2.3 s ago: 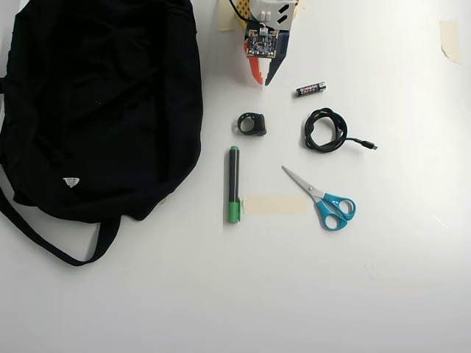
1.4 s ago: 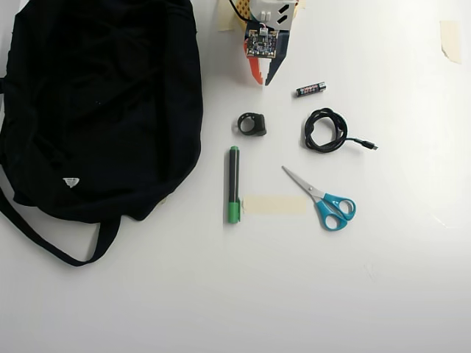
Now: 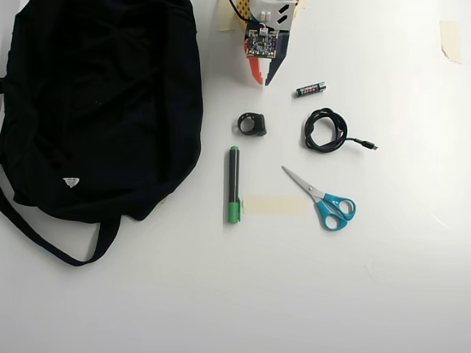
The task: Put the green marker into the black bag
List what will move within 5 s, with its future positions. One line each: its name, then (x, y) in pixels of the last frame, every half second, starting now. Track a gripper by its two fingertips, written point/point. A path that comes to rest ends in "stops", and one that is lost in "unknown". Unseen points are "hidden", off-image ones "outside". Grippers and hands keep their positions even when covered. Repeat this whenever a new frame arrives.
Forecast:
gripper: (265, 84)/(265, 84) (267, 95)/(266, 95) (280, 105)/(280, 105) (285, 111)/(285, 111) (286, 124)/(286, 124) (289, 138)/(289, 138) (287, 164)/(287, 164) (286, 189)/(285, 189) (284, 190)/(283, 190) (275, 170)/(275, 170) (276, 134)/(276, 134)

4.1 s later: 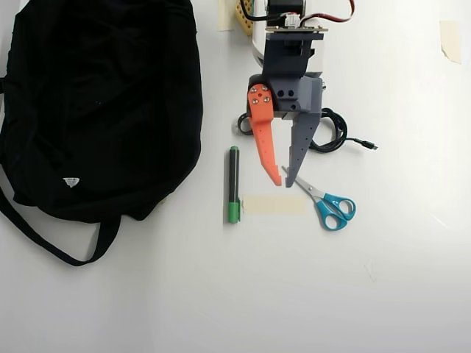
gripper: (280, 190)/(280, 190) (277, 161)/(277, 162) (276, 132)/(276, 132) (281, 122)/(281, 122) (282, 120)/(282, 120) (282, 122)/(270, 128) (274, 133)/(256, 143) (261, 154)/(241, 164) (250, 165)/(230, 175) (246, 166)/(227, 176) (245, 173)/(227, 182)

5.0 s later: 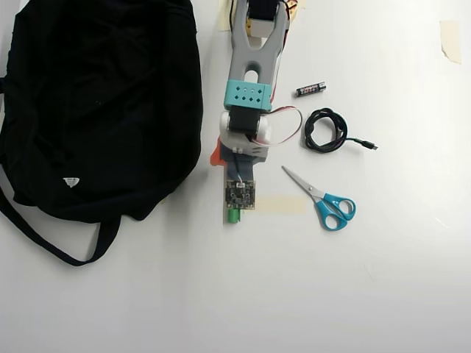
green marker: (234, 185) (234, 185) (234, 185) (234, 185) (235, 185) (242, 185) (246, 185) (246, 185) (251, 179) (260, 175) (265, 149)
gripper: (245, 173)/(227, 182) (245, 174)/(226, 183) (250, 175)/(230, 186) (252, 184)/(231, 195) (252, 182)/(234, 191) (252, 181)/(244, 185) (252, 181)/(249, 183) (252, 181)/(250, 182) (256, 173)/(254, 175) (261, 171)/(258, 172) (267, 156)/(264, 157)

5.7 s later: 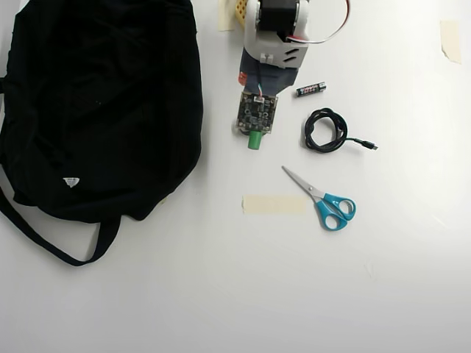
green marker: (263, 103) (211, 80) (145, 45) (128, 51) (118, 64) stops
gripper: (266, 103)/(262, 104) (214, 89)/(211, 89) (157, 60)/(154, 58) (104, 56)/(102, 53) (124, 81)/(103, 69) (241, 118)/(241, 118) (258, 88)/(258, 88) (269, 86)/(269, 86) (275, 86)/(275, 86) (272, 89)/(272, 89) (265, 88)/(265, 88)

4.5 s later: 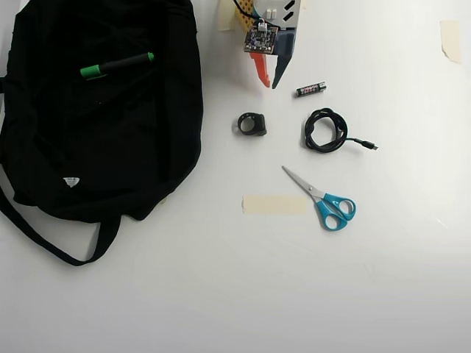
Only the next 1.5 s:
gripper: (273, 89)/(273, 89) (264, 88)/(264, 89) (264, 84)/(264, 84) (264, 84)/(264, 84)

